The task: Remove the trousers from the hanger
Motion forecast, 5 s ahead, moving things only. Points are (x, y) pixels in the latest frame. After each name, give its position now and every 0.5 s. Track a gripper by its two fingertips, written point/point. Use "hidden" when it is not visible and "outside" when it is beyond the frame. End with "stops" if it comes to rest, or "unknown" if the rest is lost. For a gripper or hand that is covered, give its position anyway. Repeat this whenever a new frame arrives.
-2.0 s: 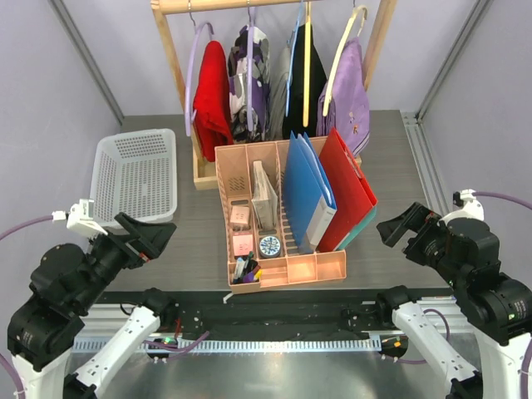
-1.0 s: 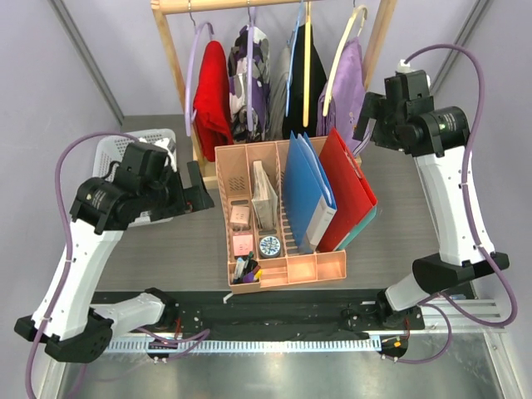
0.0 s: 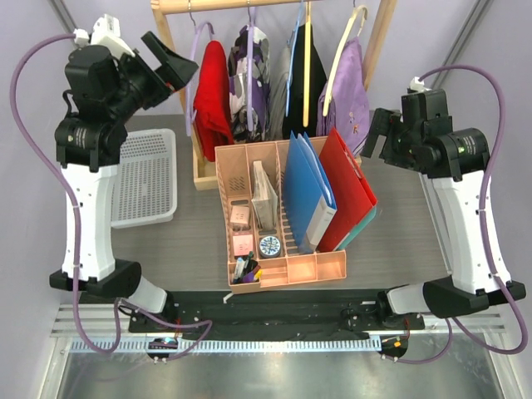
red trousers: (213, 103) (213, 103) (213, 101) (207, 100) (210, 84) (212, 73) (208, 75) (211, 77) (197, 88) (178, 120) (162, 153)
lilac plastic hanger: (194, 72) (194, 71) (194, 71) (191, 71) (194, 68) (196, 65) (191, 65) (195, 65) (182, 75) (156, 101) (134, 140)
robot's left gripper: (169, 83)/(195, 64) (188, 69)/(202, 54) (196, 65)/(200, 60) (198, 59)/(199, 58) (201, 58)/(202, 57) (203, 57)/(204, 57) (198, 54)/(199, 54) (200, 55)/(201, 55) (189, 62)/(190, 62) (156, 91)/(157, 91) (137, 134)/(138, 134)
robot's right gripper: (366, 152)/(401, 162) (353, 152)/(382, 161) (349, 154)/(373, 160) (348, 158)/(374, 162) (339, 166)/(363, 169) (334, 160)/(358, 160) (329, 160)/(353, 159) (327, 163)/(352, 162) (342, 154)/(370, 157) (353, 108)/(380, 116) (284, 95)/(297, 104)

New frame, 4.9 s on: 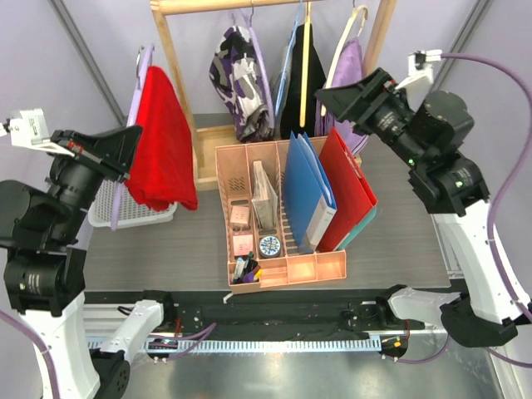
red trousers: (162, 145) (163, 178) (168, 196) (170, 173) (181, 184) (184, 204) (239, 175) (311, 153) (352, 146) (385, 158) (401, 169)
lilac plastic hanger: (134, 131) (135, 166) (139, 183) (142, 168) (145, 181) (164, 208) (228, 179) (318, 150) (369, 142) (411, 151) (432, 161)
robot's left gripper: (138, 122)/(139, 122) (138, 156)/(139, 156) (148, 171)/(149, 171) (143, 175)/(144, 175) (72, 186)/(103, 201) (49, 188)/(80, 191) (147, 147)/(172, 164) (178, 147)/(189, 190) (290, 179)/(296, 220) (347, 223)/(363, 265) (345, 210)/(363, 249)
robot's right gripper: (318, 93)/(335, 102) (179, 139)/(189, 143) (141, 161)/(147, 161) (122, 150)/(123, 150) (118, 174)/(119, 174) (142, 205)/(143, 205) (193, 174)/(192, 174) (296, 130)/(295, 130) (369, 113)/(367, 114) (397, 120)/(395, 121) (425, 126)/(423, 127)

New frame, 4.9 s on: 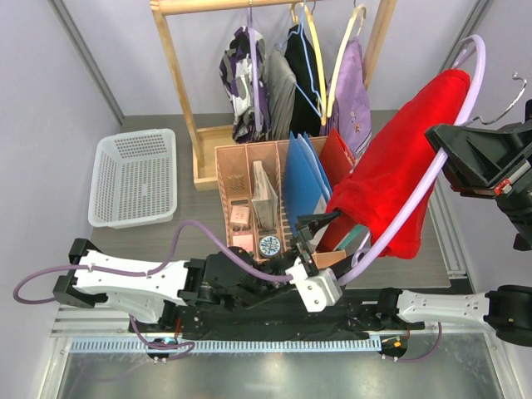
red trousers: (397, 168) (433, 180) (426, 173) (425, 172) (418, 172) (427, 171) (438, 200) (444, 221) (440, 226) (440, 218) (410, 158)
lilac plastic hanger: (429, 160) (455, 170) (469, 169) (466, 170) (459, 170) (458, 168) (475, 198) (488, 221) (491, 232) (484, 247) (468, 267)
robot's left gripper: (345, 211)/(363, 250) (337, 212)/(355, 253) (352, 202)/(374, 252) (370, 204)/(389, 245) (384, 204)/(400, 239) (405, 206)/(406, 208) (411, 209)/(413, 211) (420, 207)/(421, 210) (429, 204)/(430, 207) (444, 168)/(445, 172) (426, 98)/(429, 102)
robot's right gripper: (424, 126)/(421, 126) (455, 134)/(452, 134) (473, 132)/(469, 132) (467, 131)/(463, 131) (458, 132)/(455, 133) (457, 132)/(454, 133) (510, 163)/(505, 163) (529, 185)/(524, 185) outside (500, 229)/(497, 229) (471, 258)/(468, 258)

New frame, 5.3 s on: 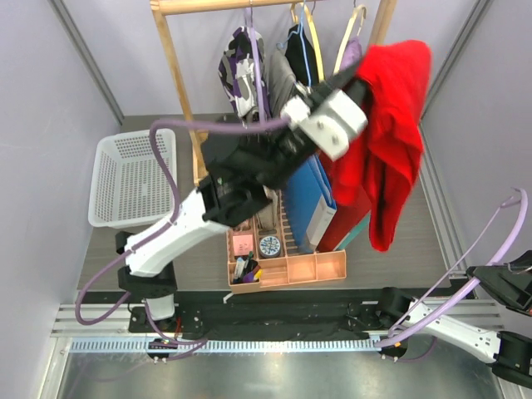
red trousers: (383, 133) (279, 108) (189, 161) (166, 179) (158, 183) (143, 178) (139, 175) (154, 167) stops
lilac plastic hanger: (466, 273) (438, 264) (423, 262) (411, 261) (400, 259) (398, 260) (382, 258) (377, 258) (367, 253) (361, 242) (363, 236)
robot's left gripper: (375, 50)/(377, 53) (256, 53)/(258, 54) (130, 94)/(133, 95) (155, 133)/(158, 134) (111, 134)/(113, 134) (82, 139)/(84, 138) (72, 135)/(73, 134) (108, 143)/(109, 143) (102, 155)/(113, 146) (92, 156)/(116, 133) (179, 144)/(204, 134)
robot's right gripper: (466, 265)/(464, 264) (432, 259)/(431, 259) (415, 260)/(415, 260) (390, 261)/(390, 261) (382, 261)/(382, 260) (380, 264)/(380, 263) (364, 262)/(364, 262) (361, 259)/(362, 259) (347, 255)/(347, 255) (340, 242)/(340, 242) (344, 234)/(345, 234)

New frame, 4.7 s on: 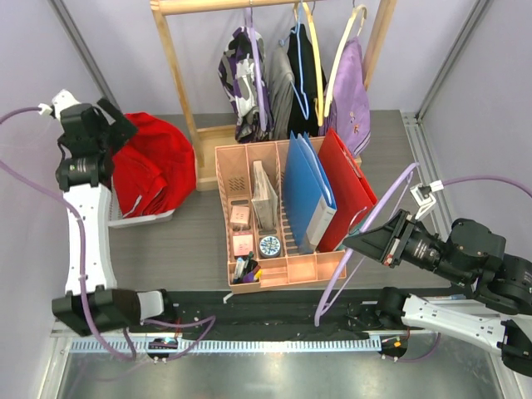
lilac plastic hanger: (361, 239) (366, 233) (369, 231) (371, 232) (374, 234) (376, 240) (381, 239) (384, 235) (388, 234) (369, 220) (298, 173)
robot's left gripper: (104, 147)/(129, 124) (221, 157)/(238, 159) (286, 206)/(292, 228) (314, 231)/(316, 255) (352, 266)/(357, 291) (361, 269)/(367, 279) (364, 264)/(371, 272) (360, 253)/(363, 256) (362, 257)/(364, 260) (352, 247)/(354, 250) (275, 191)/(278, 193)
robot's right gripper: (342, 239)/(342, 240) (346, 230)/(347, 230) (352, 228)/(352, 228) (352, 227)/(353, 228) (358, 225)/(358, 226) (364, 228)/(365, 229) (370, 226)/(370, 227) (373, 220)/(373, 221) (374, 222)/(373, 226) (364, 237)/(364, 238) (367, 256)/(361, 244)

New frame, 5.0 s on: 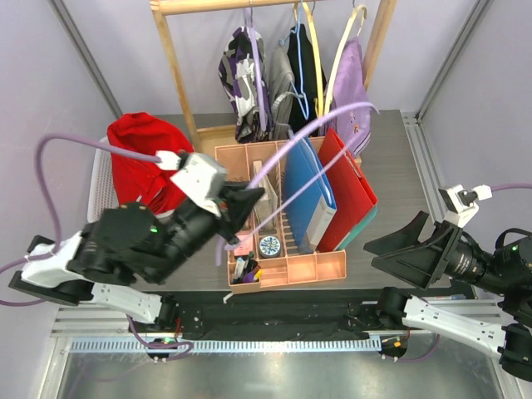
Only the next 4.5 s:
lilac plastic hanger: (288, 167) (235, 137) (209, 114) (195, 98) (199, 87) (197, 73) (195, 70) (184, 71) (198, 67) (199, 66)
robot's left gripper: (262, 185)/(265, 188) (181, 154)/(184, 156) (197, 135)/(201, 137) (171, 98)/(175, 98) (191, 86)/(194, 87) (187, 69)/(190, 69) (185, 65)/(188, 65) (179, 84)/(197, 83) (159, 115)/(193, 114) (209, 198)/(220, 209)
robot's right gripper: (367, 256)/(361, 243) (359, 254)/(357, 243) (352, 254)/(353, 244) (349, 253)/(350, 246) (342, 255)/(345, 249) (341, 255)/(345, 249) (345, 254)/(347, 249) (328, 249)/(336, 246) (311, 228)/(324, 227) (269, 202)/(290, 204)

